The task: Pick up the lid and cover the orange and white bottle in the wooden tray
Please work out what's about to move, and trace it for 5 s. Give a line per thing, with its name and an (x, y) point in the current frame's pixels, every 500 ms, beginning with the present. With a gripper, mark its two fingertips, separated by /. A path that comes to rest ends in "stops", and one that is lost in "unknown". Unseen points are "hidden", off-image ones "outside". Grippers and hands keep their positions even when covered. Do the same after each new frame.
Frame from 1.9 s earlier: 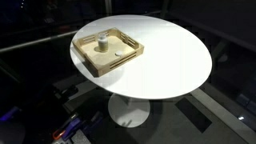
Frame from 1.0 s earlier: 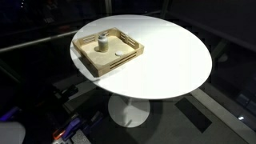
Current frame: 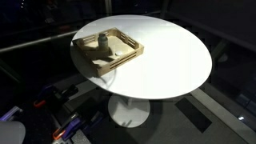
white bottle lid: (119, 53) (119, 53) (119, 53) (119, 53) (119, 53) (119, 53) (119, 53) (119, 53) (119, 53) (121, 49) (120, 36)
gripper: (135, 6)/outside (136, 17)/(119, 11) (138, 17)/(121, 11) (134, 24)/(118, 18) (131, 35)/(116, 29) (127, 47)/(113, 41) (126, 52)/(112, 47) (125, 53)/(112, 48) (122, 54)/(115, 52) (124, 50)/(118, 48) (125, 36)/(118, 34)

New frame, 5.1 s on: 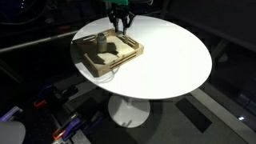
white bottle lid: (120, 34) (112, 28) (103, 28) (99, 31) (101, 35) (101, 35) (102, 34) (101, 34) (101, 34) stops
gripper: (124, 35)/(117, 33) (116, 27)/(109, 25) (108, 28)/(100, 26) (103, 31)/(96, 29) (106, 35)/(99, 33) (106, 34)/(99, 33) (106, 34)/(99, 32) (105, 33)/(98, 32) (105, 34)/(98, 33) stops

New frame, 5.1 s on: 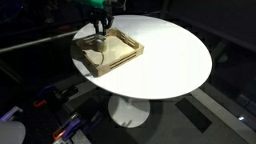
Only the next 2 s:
gripper: (104, 35)/(98, 33) (104, 36)/(99, 33) (106, 37)/(97, 32) (108, 33)/(95, 28) (109, 24)/(93, 19)

